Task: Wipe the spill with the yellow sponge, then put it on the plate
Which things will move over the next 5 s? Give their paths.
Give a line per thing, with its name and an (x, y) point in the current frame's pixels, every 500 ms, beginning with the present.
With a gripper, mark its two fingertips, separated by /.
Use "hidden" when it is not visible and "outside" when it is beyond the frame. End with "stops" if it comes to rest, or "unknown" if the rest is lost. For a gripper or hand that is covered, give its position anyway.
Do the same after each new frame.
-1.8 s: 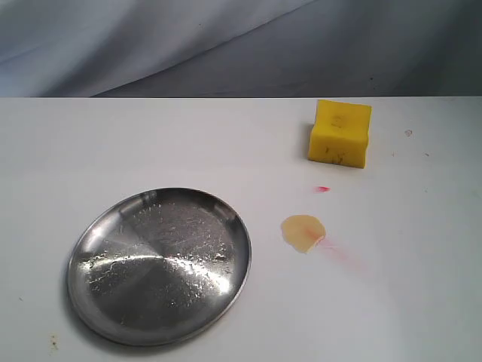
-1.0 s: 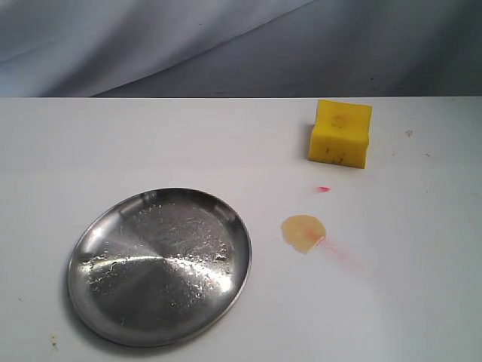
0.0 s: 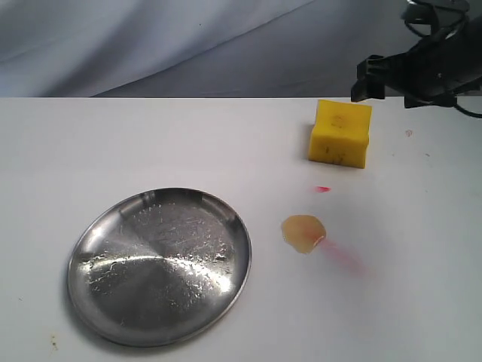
yellow sponge: (340, 134) (340, 134) (344, 135) (357, 179) (337, 215) (316, 215) (336, 204) (313, 225) (308, 208) (361, 198) (315, 220)
robot's right gripper: (351, 95)/(399, 101) (332, 123)/(373, 130) (344, 143)/(350, 144) (388, 180)/(395, 180) (335, 223)/(343, 222) (303, 226)/(309, 225) (350, 211)/(356, 211) (314, 245)/(319, 244) (297, 207)/(302, 206) (367, 206)/(372, 205) (312, 247)/(317, 246)

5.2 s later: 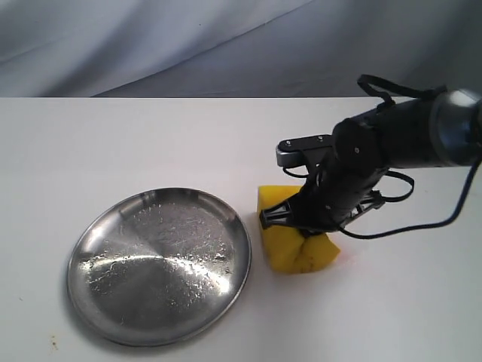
yellow sponge: (296, 228) (347, 196) (356, 226) (368, 239) (380, 252) (324, 254) (245, 187) (180, 206) (190, 253) stops
robot's right gripper: (301, 235)/(306, 234) (355, 202)/(360, 201) (357, 238)/(363, 238) (317, 209)/(322, 208) (395, 240)/(401, 240) (341, 256)/(348, 255) (267, 171)/(273, 171) (175, 207)/(195, 199) (175, 192)/(192, 186) (252, 169)/(252, 169) (305, 181)/(305, 181)

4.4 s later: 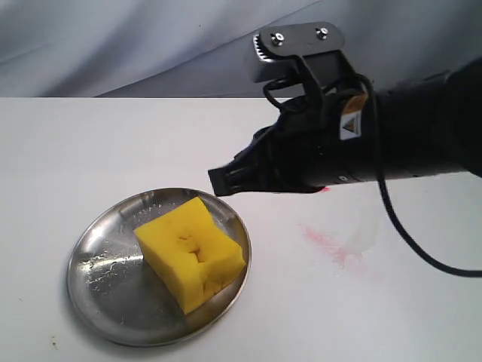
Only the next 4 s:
robot's right gripper: (238, 164)/(239, 164) (292, 173)/(292, 173) (392, 213)/(392, 213) outside outside stops

